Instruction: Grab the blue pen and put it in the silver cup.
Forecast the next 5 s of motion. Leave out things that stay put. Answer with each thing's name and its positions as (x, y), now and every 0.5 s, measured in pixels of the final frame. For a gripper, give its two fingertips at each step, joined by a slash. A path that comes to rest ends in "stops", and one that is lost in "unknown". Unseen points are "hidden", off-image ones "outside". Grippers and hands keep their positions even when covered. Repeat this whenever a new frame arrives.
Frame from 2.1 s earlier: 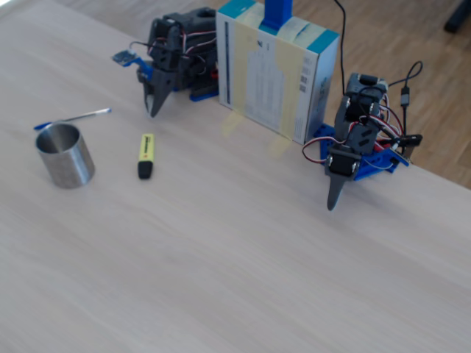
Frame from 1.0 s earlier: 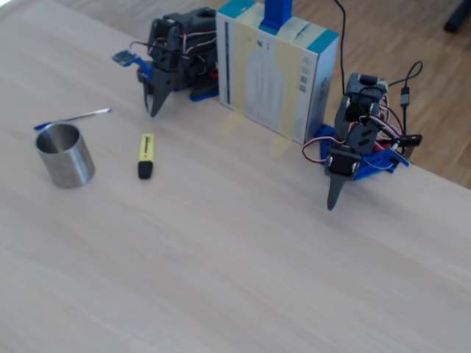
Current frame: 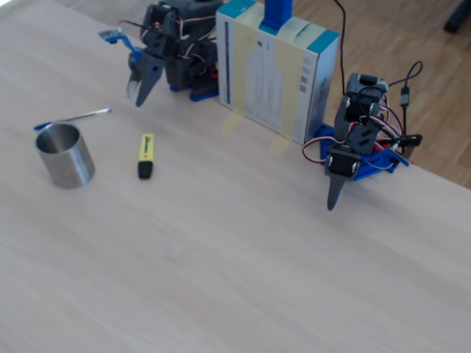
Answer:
gripper: (129, 109)/(132, 107) (117, 102)/(123, 99) (101, 94)/(109, 92) (78, 91)/(87, 89) (63, 81)/(75, 78) (59, 93)/(71, 88) (52, 104)/(64, 98) (49, 113)/(61, 106) (41, 117)/(53, 110) (46, 124)/(59, 117) (55, 130)/(66, 121)

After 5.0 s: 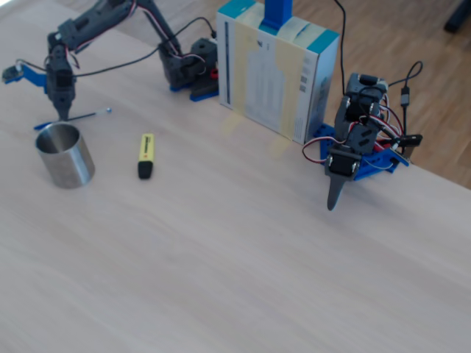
blue pen: (73, 119) (73, 119) (73, 120) (73, 121) (73, 122) (74, 124) (79, 121) (76, 111) (66, 105) (62, 92) (59, 80)
gripper: (55, 130)/(66, 121) (62, 135)/(73, 126) (61, 137)/(73, 128) (60, 136)/(64, 132) (60, 136)/(64, 133) (61, 135)/(63, 134) (64, 132)/(66, 131) (57, 119)/(58, 118) (46, 111)/(47, 110) (41, 93)/(42, 93) (39, 76)/(40, 77)

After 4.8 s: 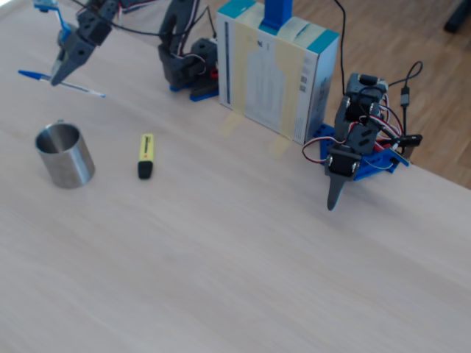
blue pen: (62, 84) (56, 74) (55, 68) (57, 50) (58, 34) (57, 37) (48, 55) (39, 75) (32, 89) (28, 102) (25, 112)
gripper: (42, 82)/(43, 82) (38, 69)/(38, 69) (41, 54)/(41, 55) (48, 31)/(47, 33) (54, 11)/(53, 12) (53, 14)/(52, 15) (40, 37)/(38, 38) (28, 62)/(27, 62) (21, 80)/(20, 81) (17, 95)/(16, 96) (12, 104)/(11, 104)

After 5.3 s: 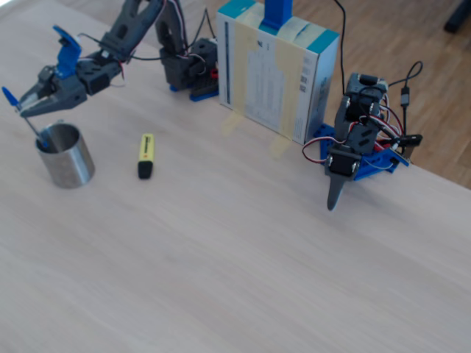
blue pen: (24, 117) (28, 129) (33, 139) (35, 143) (34, 141) (32, 140) (38, 145) stops
gripper: (11, 108)/(11, 109) (12, 122)/(12, 123) (18, 137)/(18, 137) (18, 143)/(18, 143) (18, 142)/(17, 143) (18, 142)/(17, 143) (19, 145)/(18, 147) (29, 142)/(28, 144) (32, 134)/(29, 137) (47, 118)/(46, 121) (60, 101)/(59, 106)

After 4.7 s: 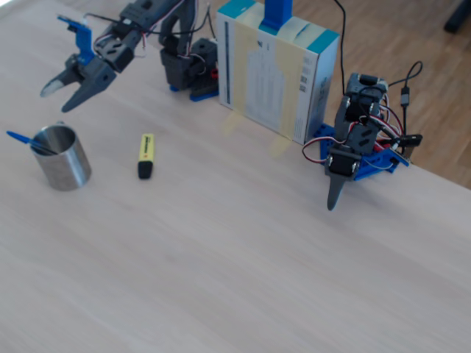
gripper: (53, 109)/(51, 113) (67, 96)/(66, 100) (87, 98)/(87, 102) (98, 102)/(97, 107) (109, 110)/(109, 112) (118, 115)/(119, 115) (131, 120)/(133, 117) (144, 121)/(147, 115) (145, 121)/(147, 116) stops

